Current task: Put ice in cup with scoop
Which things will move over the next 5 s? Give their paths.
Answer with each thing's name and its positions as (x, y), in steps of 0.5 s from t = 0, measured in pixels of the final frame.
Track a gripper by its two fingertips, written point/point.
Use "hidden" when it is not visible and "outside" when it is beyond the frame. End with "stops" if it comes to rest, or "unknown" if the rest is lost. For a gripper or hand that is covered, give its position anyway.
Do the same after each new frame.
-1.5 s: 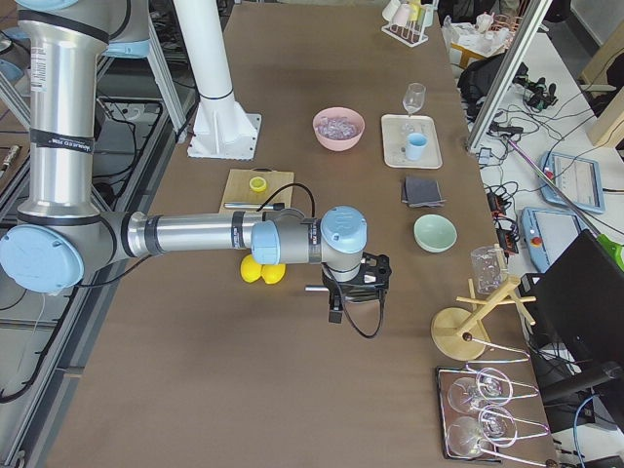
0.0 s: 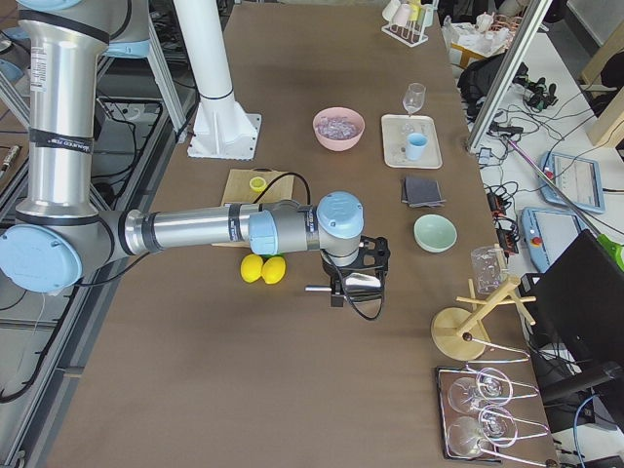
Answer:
metal scoop: (355, 288) (355, 288) (355, 288) (355, 288) (355, 288) (355, 288) (355, 288) (355, 287) (359, 263) (362, 240) (358, 212)
robot's left gripper: outside outside outside/(347, 2) (352, 8)/(349, 15) (352, 38)/(344, 44) (336, 83)/(320, 84) (330, 98)/(311, 100) (339, 103)/(319, 106) (346, 107)/(327, 109) (357, 111)/(337, 112) (358, 117)/(338, 116)
robot's right gripper: (339, 265)/(337, 298) (335, 259)/(334, 291) (332, 262)/(332, 293) (326, 277)/(328, 307) (330, 270)/(333, 299) (325, 274)/(329, 302) (322, 277)/(326, 302) (320, 285)/(321, 293) (319, 271)/(319, 277) (328, 238)/(329, 244) (332, 212)/(334, 218)

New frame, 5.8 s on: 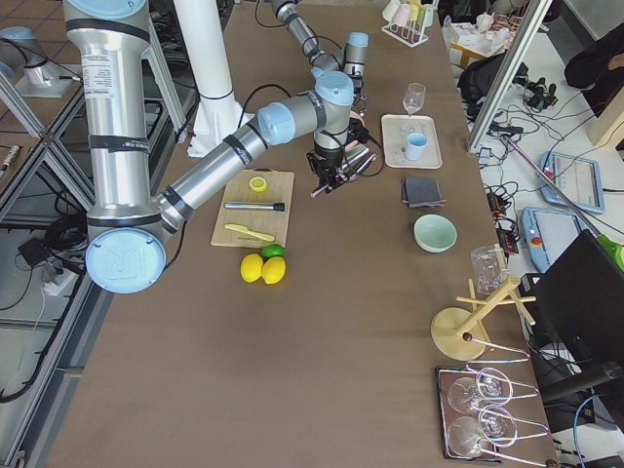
metal scoop: (351, 167) (344, 157) (336, 147) (332, 139) (334, 133) (335, 127) stops
robot's right gripper: (323, 188)/(328, 192) (316, 175)/(322, 178) (319, 162)/(325, 164) (317, 157)/(324, 158) (313, 151)/(319, 152) (327, 142)/(333, 144) (330, 141)/(336, 142) stops

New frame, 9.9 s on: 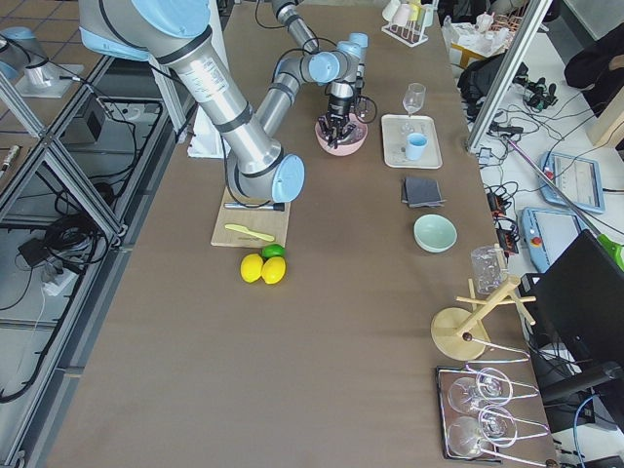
metal scoop: (341, 131) (341, 127) (341, 123) (340, 119) (340, 110) (348, 101) (354, 114) (360, 130) (367, 134) (375, 138) (383, 138)
robot's left gripper: (359, 123)/(338, 121) (360, 124)/(339, 122) (360, 124)/(339, 122) (359, 124)/(339, 122) (359, 124)/(338, 122) (357, 104)/(336, 102) (353, 95)/(333, 93) (355, 93)/(335, 91) (359, 89)/(339, 88) (369, 75)/(350, 76) (376, 59)/(360, 62)
robot's right gripper: (329, 147)/(334, 148) (330, 146)/(335, 147) (329, 142)/(334, 143) (328, 135)/(333, 137) (322, 133)/(327, 135) (329, 124)/(333, 126) (334, 140)/(338, 143) (338, 150)/(341, 154) (343, 147)/(346, 151) (356, 140)/(359, 144) (365, 137)/(368, 140)

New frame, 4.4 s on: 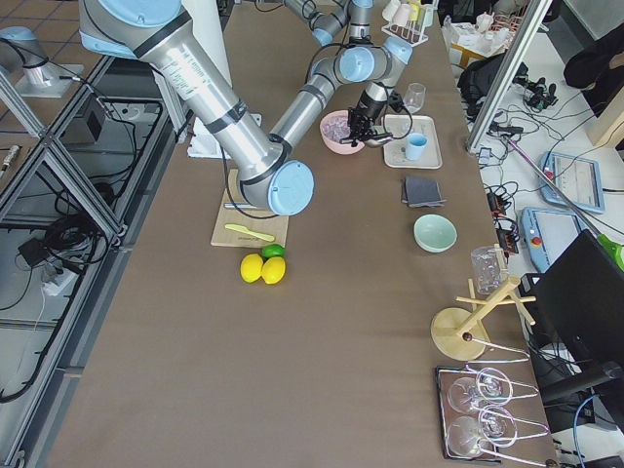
metal scoop: (373, 138) (382, 138) (390, 138) (397, 137) (399, 134) (399, 131) (399, 129) (399, 128) (381, 153) (364, 179) (352, 208)
robot's left gripper: (367, 78)/(348, 78) (376, 60)/(359, 63) (376, 51)/(363, 56) (372, 20)/(362, 27) (357, 2)/(351, 10) outside/(344, 6) stops
robot's right gripper: (354, 140)/(357, 145) (364, 137)/(367, 141) (372, 137)/(375, 140) (377, 135)/(380, 139) (379, 131)/(381, 135) (379, 128)/(382, 131) (380, 125)/(383, 129) (379, 126)/(382, 129) (356, 147)/(359, 151) (331, 178)/(332, 183) (319, 206)/(318, 211)

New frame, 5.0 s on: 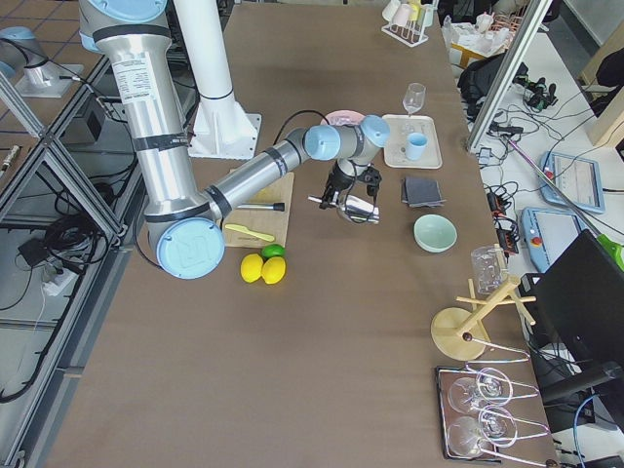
metal scoop: (352, 208) (348, 215) (345, 223) (339, 234) (333, 245) (332, 254) (335, 256) (337, 256) (338, 255) (338, 255) hidden
robot's right gripper: (320, 205)/(319, 210) (314, 213)/(314, 218) (314, 221)/(313, 226) (303, 234)/(302, 239) (298, 248)/(298, 253) (302, 254)/(302, 260) (318, 253)/(318, 269) (338, 239)/(335, 265) (353, 239)/(349, 269) (338, 284)/(340, 318) (330, 312)/(330, 348)

